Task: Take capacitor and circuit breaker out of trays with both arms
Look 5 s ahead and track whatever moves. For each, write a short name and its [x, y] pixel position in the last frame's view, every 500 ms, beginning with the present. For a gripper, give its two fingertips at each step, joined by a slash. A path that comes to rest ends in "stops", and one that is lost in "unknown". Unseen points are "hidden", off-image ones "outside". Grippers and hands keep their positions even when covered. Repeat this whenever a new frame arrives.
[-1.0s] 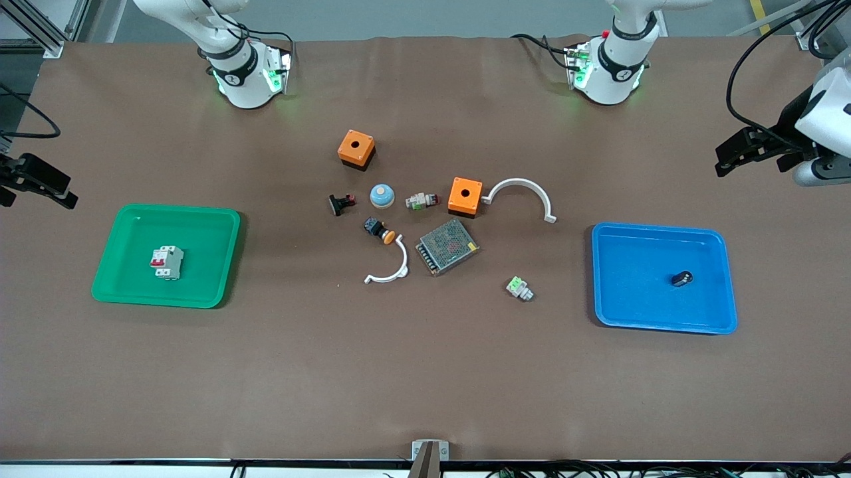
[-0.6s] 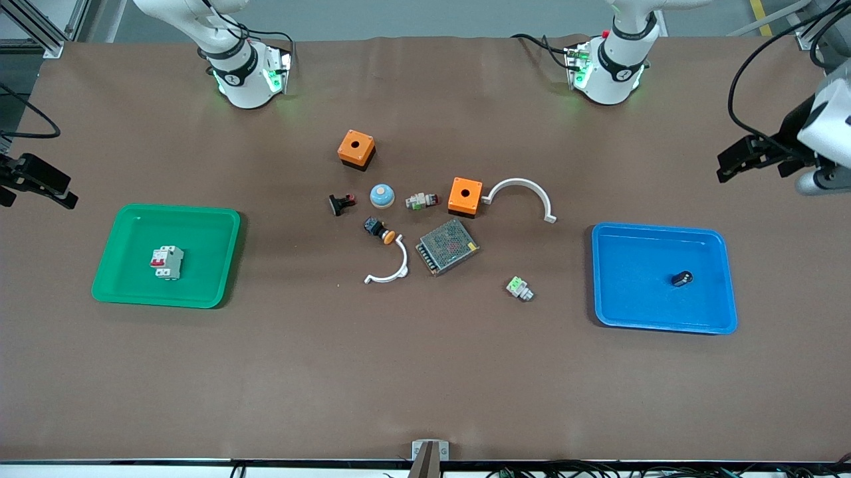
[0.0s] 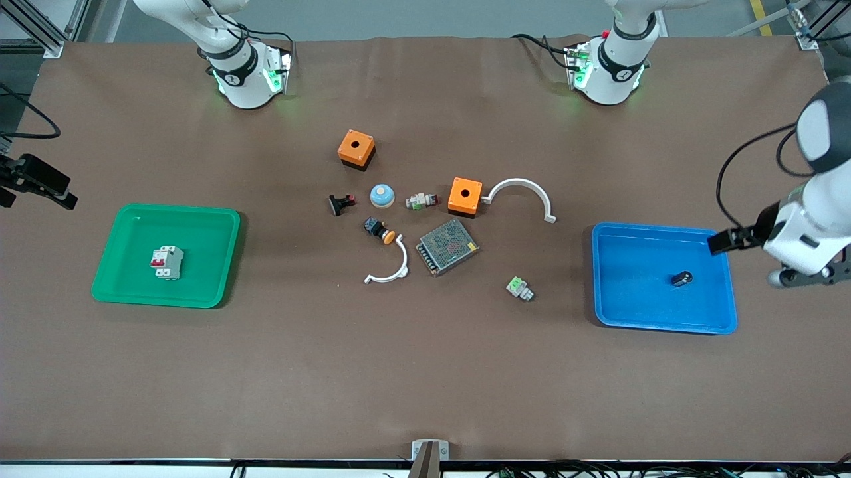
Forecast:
small black capacitor: [682, 279] [682, 279] [682, 279] [682, 279] [682, 279] [680, 280] [633, 272] [538, 246] [511, 242] stops
white circuit breaker with red switch: [166, 262] [166, 262] [166, 262] [166, 262] [166, 262] [166, 262] [166, 262] [166, 262] [191, 257] [269, 250] [324, 250]
robot's left gripper: [713, 251]/[762, 244] [695, 280]/[734, 273] [684, 283]/[720, 276] [673, 282]/[707, 276] [671, 280]/[693, 276] [674, 287]/[687, 285] [624, 279]/[638, 276] [536, 249]/[548, 244] [511, 242]/[522, 237] [507, 248]/[523, 240] [552, 288]/[586, 269]
robot's right gripper: [15, 202]/[72, 204] [0, 221]/[60, 223] [11, 215]/[73, 212] [74, 233]/[120, 228] [138, 244]/[173, 236] [146, 263]/[180, 253] [153, 265]/[176, 258] [154, 267]/[169, 262] [176, 262]/[191, 259] [260, 252]/[276, 252] [316, 247]/[331, 249]

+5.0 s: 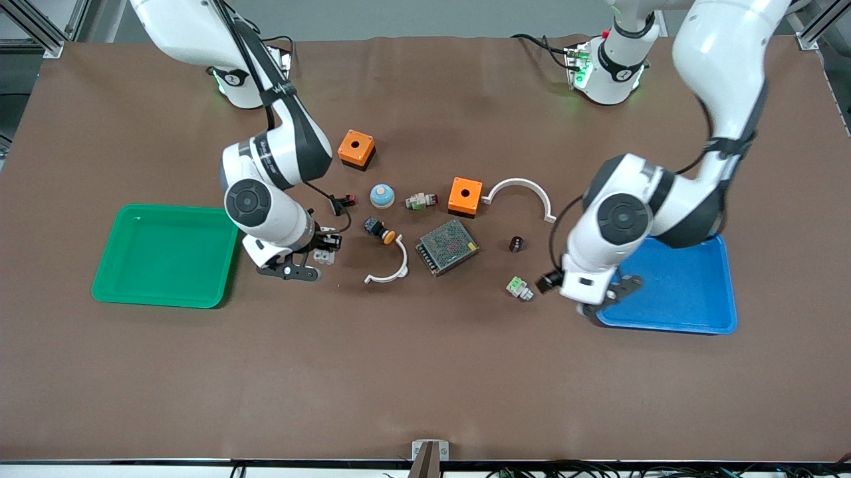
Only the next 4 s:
white circuit breaker with red switch: [323, 250] [334, 261] [344, 260] [351, 256] stops
robot's left gripper: [547, 286]/[581, 267] [630, 309]/[671, 291] [662, 296]/[707, 280] [713, 270]/[762, 259] [732, 248]/[785, 241] [746, 225]/[803, 219] [730, 184]/[787, 181] [715, 154]/[771, 152] [715, 154]/[771, 153]
robot's right gripper: [315, 246]/[330, 248] [325, 258]/[340, 260] [334, 261]/[348, 263] [333, 249]/[359, 252] [240, 182]/[281, 187] [121, 157]/[162, 157] [39, 157]/[89, 156] outside/[45, 177] [2, 185]/[62, 181]

